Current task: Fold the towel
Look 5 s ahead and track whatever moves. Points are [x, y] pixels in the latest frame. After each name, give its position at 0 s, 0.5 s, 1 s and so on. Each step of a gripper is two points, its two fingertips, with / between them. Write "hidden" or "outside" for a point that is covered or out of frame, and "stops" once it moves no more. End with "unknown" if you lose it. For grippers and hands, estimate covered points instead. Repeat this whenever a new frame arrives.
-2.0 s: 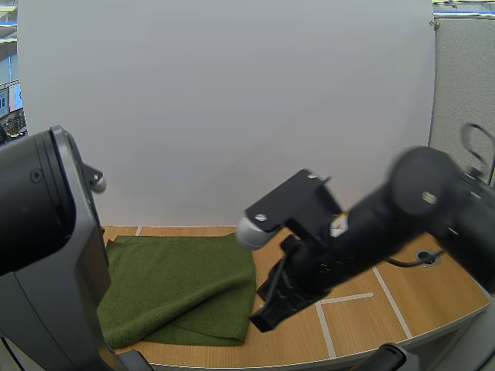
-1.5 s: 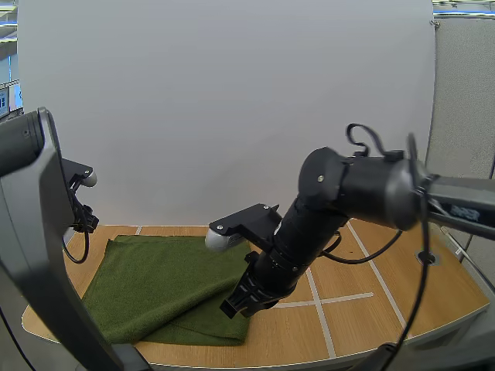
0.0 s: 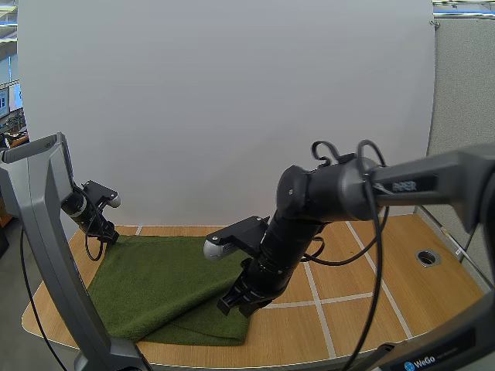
robot's left gripper: [100, 232]/[115, 240] [102, 234]/[117, 242] [102, 234]/[117, 242] [106, 237]/[113, 241] [105, 241]/[114, 246] [109, 242]/[109, 242] [110, 230]/[110, 230] [125, 218]/[125, 218] [119, 227]/[120, 227] [105, 222]/[117, 230] [97, 222]/[112, 229]
robot's right gripper: [245, 310]/[245, 310] [238, 328]/[238, 328] [240, 333]/[240, 333] [240, 333]/[240, 333] [241, 335]/[241, 335] [241, 335]/[241, 335] [243, 341]/[243, 341] [243, 341]/[243, 341] [243, 342]/[243, 342] [243, 342]/[243, 342] [238, 323]/[238, 323]

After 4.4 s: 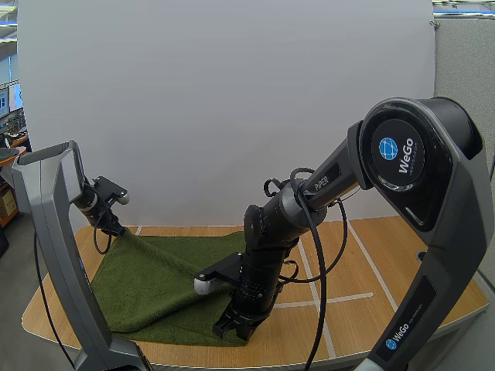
green towel: [177, 288] [177, 288] [176, 288] [176, 288] [176, 288] [175, 288] [175, 288] [195, 289] [230, 289] [244, 289] [244, 289]
robot's left gripper: [110, 226]/[119, 232] [99, 215]/[115, 224] [101, 235]/[115, 240] [109, 263]/[122, 267] [104, 262]/[118, 267] [103, 262]/[117, 267] [102, 263]/[116, 267] [102, 263]/[116, 267] [105, 263]/[119, 267] [112, 259]/[127, 261] [118, 253]/[132, 254]
robot's right gripper: [243, 342]/[243, 342] [242, 338]/[242, 338] [239, 313]/[239, 313] [245, 279]/[245, 279] [250, 267]/[262, 264] [239, 279]/[258, 276] [236, 280]/[245, 280] [262, 273]/[263, 273] [316, 268]/[317, 268] [321, 269]/[326, 268] [307, 261]/[335, 256]

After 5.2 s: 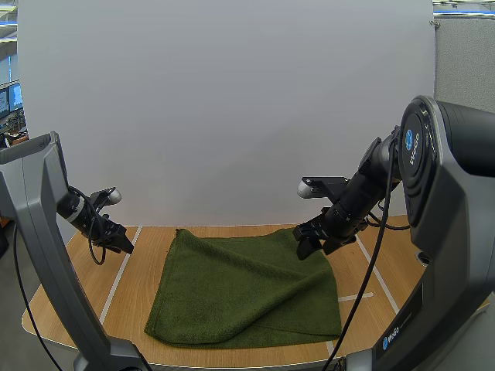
robot's left gripper: [120, 250]/[134, 250] [149, 222]/[149, 222] [213, 216]/[213, 216] [219, 219]/[219, 219] [197, 222]/[197, 222] [185, 245]/[185, 245] [184, 259]/[184, 260] [184, 276]/[185, 276] stops
robot's right gripper: [299, 254]/[326, 251] [308, 250]/[308, 250] [307, 252]/[307, 252] [315, 261]/[315, 261] [306, 272]/[306, 272] [284, 314]/[284, 314] [283, 333]/[284, 328] [277, 339]/[281, 323] [293, 337]/[295, 320] [290, 331]/[293, 313] [291, 340]/[294, 322]

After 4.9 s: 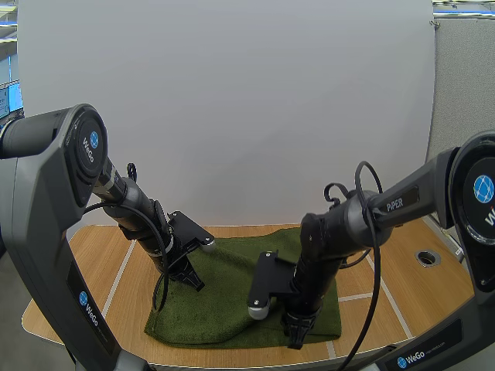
green towel: [244, 289] [244, 289] [244, 289] [244, 289] [248, 292] [249, 295] [248, 297] [247, 298] [241, 299] [233, 300] [232, 300]
robot's left gripper: [185, 276]/[185, 276] [185, 276]/[185, 276] [185, 277]/[185, 277] [185, 277]/[185, 277] [185, 277]/[185, 277] [185, 278]/[185, 278] [185, 278]/[185, 278] [184, 278]/[184, 278] [178, 278]/[178, 278] [168, 278]/[168, 278] [167, 281]/[167, 281]
robot's right gripper: [291, 339]/[294, 321] [289, 335]/[292, 316] [290, 338]/[293, 322] [291, 333]/[291, 332] [297, 331]/[297, 331] [305, 341]/[305, 340] [306, 349]/[308, 334] [286, 307]/[298, 272] [278, 260]/[279, 259] [269, 253]/[269, 253] [272, 259]/[272, 259]

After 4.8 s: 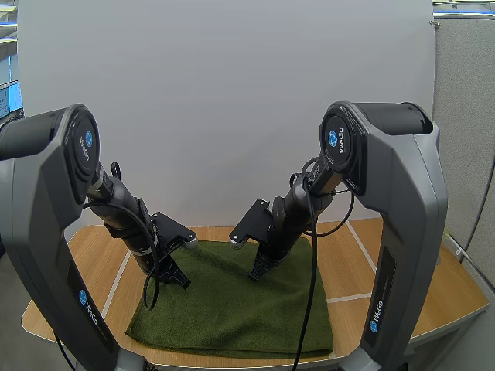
robot's left gripper: [168, 279]/[168, 279] [162, 283]/[162, 283] [162, 283]/[162, 283] [157, 251]/[157, 251] [161, 248]/[161, 248] [165, 253]/[165, 253] stops
robot's right gripper: [268, 259]/[268, 259] [283, 253]/[283, 253] [283, 249]/[283, 249] [295, 235]/[295, 235] [299, 245]/[299, 245] [300, 249]/[300, 249] [312, 241]/[312, 241] [321, 237]/[330, 234] [304, 230]/[319, 231] [302, 238]/[318, 239] [299, 240]/[315, 241]

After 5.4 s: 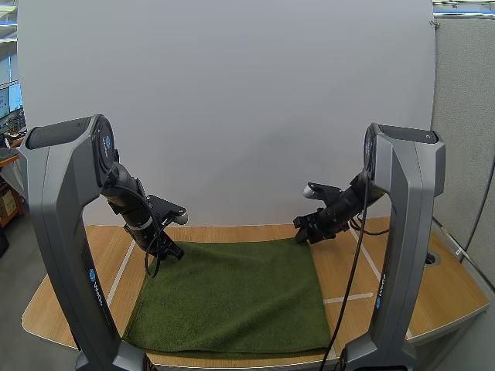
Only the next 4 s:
green towel: [230, 300] [230, 300] [230, 299] [227, 295] [218, 296] [210, 296] [204, 294] stops
robot's left gripper: [166, 255]/[166, 255] [166, 256]/[166, 256] [166, 256]/[166, 256] [166, 256]/[166, 256] [165, 254]/[165, 254] [157, 222]/[157, 222] [127, 171]/[127, 171] [101, 174]/[101, 174] [142, 301]/[142, 301]
robot's right gripper: [294, 242]/[308, 243] [296, 245]/[297, 245] [289, 231]/[289, 232] [250, 213]/[250, 213] [212, 213]/[213, 214] [210, 212]/[210, 212] [200, 205]/[201, 205] [192, 212]/[192, 212] [193, 213]/[193, 213]

